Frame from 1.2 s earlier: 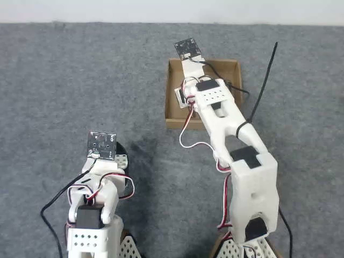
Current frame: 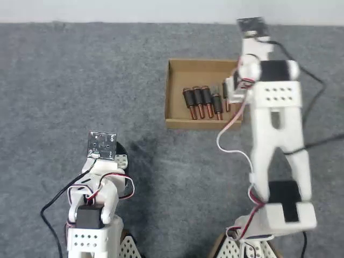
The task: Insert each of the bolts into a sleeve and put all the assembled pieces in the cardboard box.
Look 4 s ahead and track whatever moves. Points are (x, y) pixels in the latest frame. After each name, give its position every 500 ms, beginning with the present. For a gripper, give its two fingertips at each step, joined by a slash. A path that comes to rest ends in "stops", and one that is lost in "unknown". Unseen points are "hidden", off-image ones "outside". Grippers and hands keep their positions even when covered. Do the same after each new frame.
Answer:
left gripper: (109, 140)/(114, 141) (109, 140)/(114, 141) (109, 140)/(114, 141) (109, 140)/(114, 141) (109, 140)/(114, 141) (109, 144)/(114, 146) (108, 154)/(113, 155) (107, 160)/(112, 161) (107, 160)/(112, 161)
right gripper: (238, 78)/(249, 78) (270, 98)/(281, 98) (261, 135)/(268, 135) (250, 141)/(256, 142) (248, 157)/(253, 157) (246, 170)/(251, 170) (246, 176)/(250, 176) stops

